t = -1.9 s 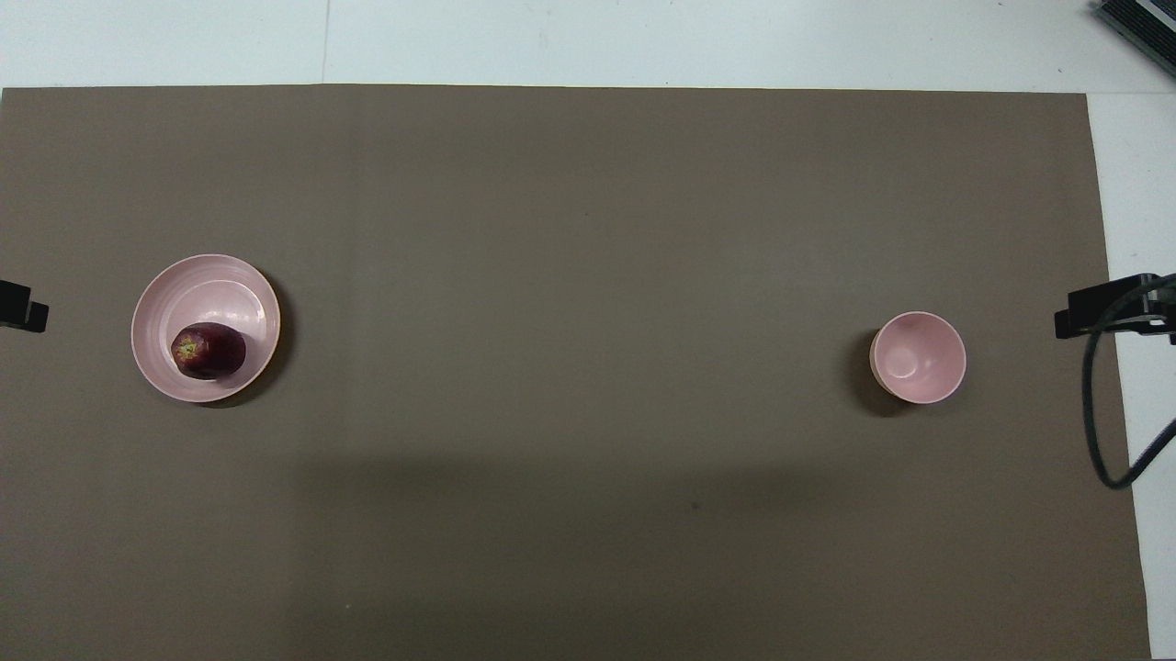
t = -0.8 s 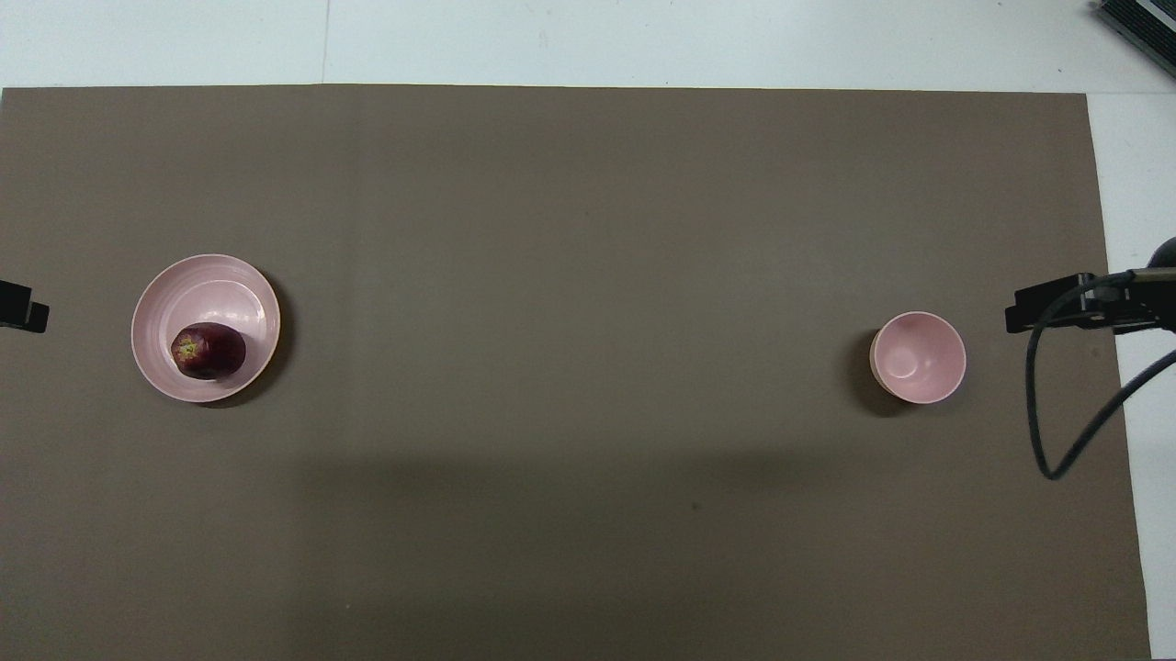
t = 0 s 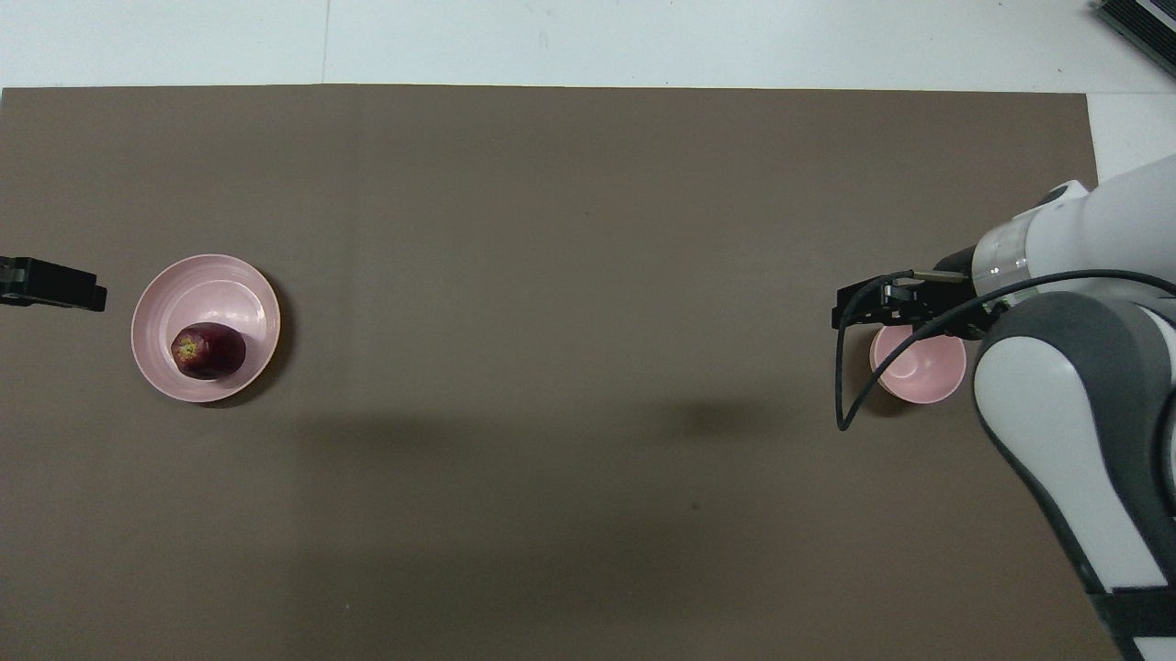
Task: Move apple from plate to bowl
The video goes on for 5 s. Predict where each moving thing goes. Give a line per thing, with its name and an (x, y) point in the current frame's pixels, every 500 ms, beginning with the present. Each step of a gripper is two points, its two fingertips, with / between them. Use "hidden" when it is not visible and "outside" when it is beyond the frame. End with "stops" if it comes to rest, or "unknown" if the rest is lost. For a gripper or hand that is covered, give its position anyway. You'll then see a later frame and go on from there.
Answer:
dark red apple: (208, 351) (208, 351) (208, 351) (208, 351) (201, 342) (236, 327) (328, 304) (420, 296) (477, 302) (501, 298) (523, 304)
robot's left gripper: (87, 296)/outside (177, 309)/(94, 301) (228, 326)/(155, 319) (235, 344)/(167, 335) (226, 342)/(178, 334) (224, 321)/(177, 315) (339, 294)/(301, 297) (425, 282)/(396, 290) (492, 289)/(461, 295) (531, 289)/(498, 297) (541, 294)/(506, 302)
robot's right gripper: (915, 329)/(841, 319) (809, 329)/(743, 306) (709, 351)/(649, 314) (673, 364)/(619, 317) (649, 367)/(601, 315) (627, 355)/(587, 291) (588, 327)/(586, 242) (537, 330)/(550, 249) (520, 340)/(532, 259) stops

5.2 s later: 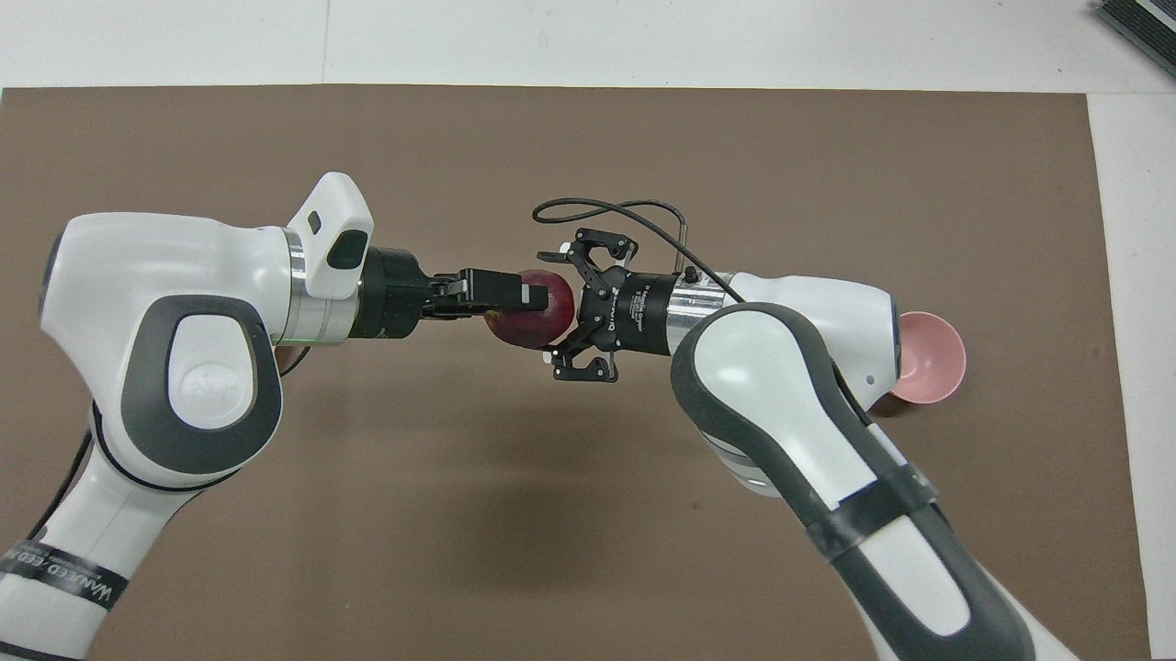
dark red apple: (531, 308) (527, 303) (530, 303) (536, 305) (536, 305) (542, 300) (551, 299) (624, 301) (771, 311) (887, 339) (931, 354)
robot's left gripper: (539, 293)/(504, 300) (536, 287)/(500, 294) (547, 290)/(509, 300) (547, 289)/(510, 300) (546, 288)/(509, 299) (546, 275)/(503, 293) (541, 271)/(483, 293) (467, 286)/(396, 287) (334, 297)/(255, 294) (188, 263)/(83, 253) (127, 269)/(14, 259)
robot's right gripper: (528, 340)/(541, 259) (530, 338)/(544, 256) (516, 341)/(526, 264) (515, 339)/(525, 266) (515, 335)/(524, 269) (520, 327)/(529, 261) (545, 331)/(545, 271) (644, 306)/(629, 254) (792, 327)/(749, 297) (927, 346)/(876, 330) (950, 358)/(901, 346)

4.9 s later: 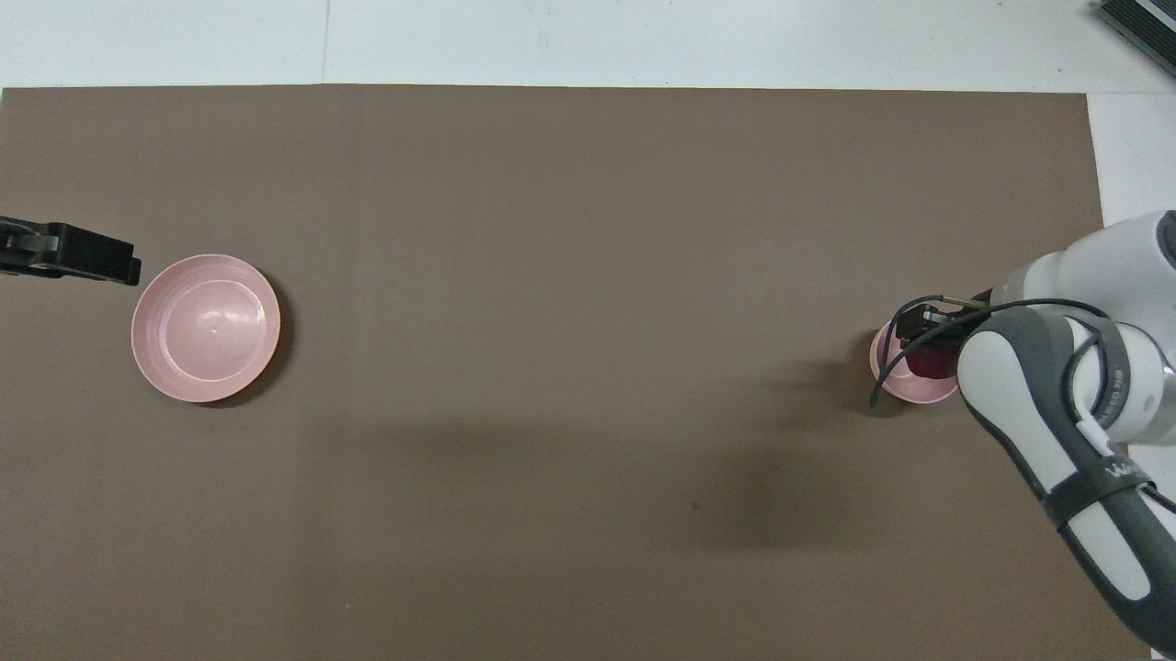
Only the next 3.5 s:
robot's left gripper: (127, 270)/(15, 261) (104, 271)/outside (91, 278)/outside (94, 285)/outside (102, 287)/outside (98, 298)/outside (83, 309)/outside (79, 307)/outside
robot's right gripper: (951, 354)/(902, 342) (945, 362)/(897, 350) (938, 361)/(883, 346) (952, 343)/(885, 326) (1071, 321)/(981, 303) outside/(1093, 324) outside/(1088, 332) outside/(1085, 334)

